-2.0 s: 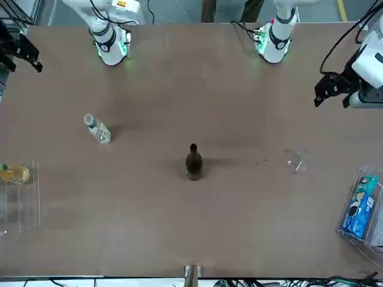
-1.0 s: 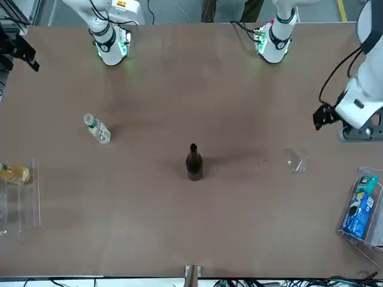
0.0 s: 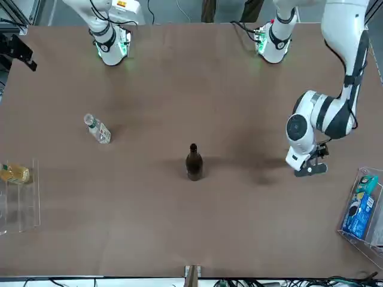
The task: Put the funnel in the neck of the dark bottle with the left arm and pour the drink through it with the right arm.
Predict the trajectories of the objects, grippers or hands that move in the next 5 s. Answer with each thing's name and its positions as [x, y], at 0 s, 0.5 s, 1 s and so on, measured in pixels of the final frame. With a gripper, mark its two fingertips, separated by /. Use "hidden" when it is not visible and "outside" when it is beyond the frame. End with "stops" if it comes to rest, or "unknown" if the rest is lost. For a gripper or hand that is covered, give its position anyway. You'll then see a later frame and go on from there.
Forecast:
clear glass funnel: hidden hidden hidden [293, 160] [264, 148] [234, 136] [205, 131] [197, 133] [194, 135] [193, 138] [192, 140]
left gripper: [34, 70]/[8, 69] [31, 69]/[6, 68] [27, 68]/[2, 68] [22, 66]/[0, 69] [39, 85]/[24, 98] [56, 104]/[48, 127] [74, 118]/[69, 141] [84, 120]/[81, 142] [89, 121]/[87, 143] [93, 122]/[92, 143] [97, 123]/[96, 143]
right gripper: [297, 163]/[311, 167] [293, 163]/[305, 166] [296, 163]/[302, 166] [297, 159]/[303, 161] [271, 146]/[276, 149] [244, 133]/[249, 137] [216, 129]/[220, 133] [208, 132]/[212, 136] [205, 135]/[213, 138] [202, 138]/[216, 139] [200, 141]/[220, 141]

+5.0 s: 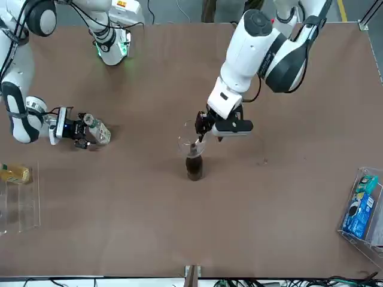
clear plastic drink bottle: [98, 130] [98, 130] [98, 131] [98, 131] [99, 130] [100, 129] [92, 128] [82, 128] [72, 127] [77, 125] [92, 114]
left gripper: [97, 123]/[96, 143] [99, 124]/[98, 143] [101, 124]/[100, 143] [103, 124]/[102, 142] [104, 124]/[103, 140] [105, 124]/[104, 139] [98, 124]/[97, 138] [89, 123]/[87, 137] [80, 122]/[78, 137] [85, 116]/[79, 134] [100, 105]/[90, 121]
right gripper: [200, 141]/[220, 141] [212, 136]/[230, 144] [224, 132]/[241, 147] [236, 127]/[251, 149] [226, 126]/[234, 153] [216, 125]/[217, 157] [208, 127]/[207, 160] [200, 130]/[199, 163] [192, 133]/[191, 166] [190, 137]/[191, 162] [189, 143]/[191, 157]

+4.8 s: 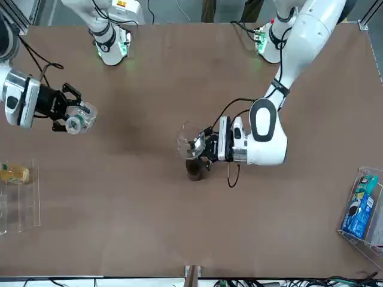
clear plastic drink bottle: [81, 118] [109, 106] [129, 96] [149, 85] [167, 89] [181, 96] [188, 92] [191, 90] [191, 90] [191, 91] [185, 98]
left gripper: [89, 110]/[80, 127] [116, 97]/[104, 111] [136, 84]/[123, 94] [157, 72]/[142, 77] [176, 76]/[160, 77] [188, 84]/[173, 85] [196, 83]/[182, 83] [198, 81]/[184, 82] [198, 82]/[185, 83] [199, 83]/[185, 84] [193, 88]/[178, 90]

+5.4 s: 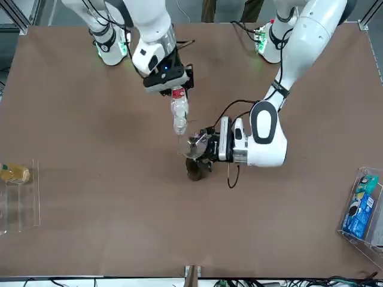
clear plastic drink bottle: [180, 105] [154, 129] [109, 140] [74, 139] [68, 136] [74, 135] [85, 133] [92, 132] [95, 132] [97, 132] [99, 131]
left gripper: [187, 94]/[172, 95] [160, 114]/[145, 119] [116, 127]/[98, 137] [83, 130]/[66, 144] [76, 129]/[64, 145] [81, 131]/[75, 146] [91, 130]/[88, 144] [98, 128]/[96, 142] [100, 127]/[98, 141] [102, 127]/[100, 141] [102, 125]/[101, 142]
right gripper: [189, 140]/[191, 161] [196, 135]/[193, 168] [224, 138]/[221, 167] [254, 135]/[258, 163] [284, 126]/[298, 148] [314, 114]/[339, 126] [335, 110]/[363, 116] [341, 109]/[369, 113] [340, 107]/[368, 109] [336, 109]/[364, 110] [340, 111]/[367, 111]

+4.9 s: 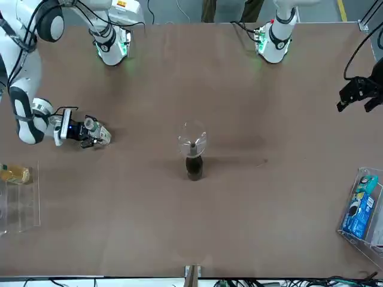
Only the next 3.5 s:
left gripper: [104, 126]/[102, 142] [98, 123]/[96, 141] [93, 120]/[90, 141] [87, 117]/[84, 141] [75, 111]/[73, 134] [46, 108]/[43, 133] [21, 100]/[10, 123] [23, 94]/[2, 103]

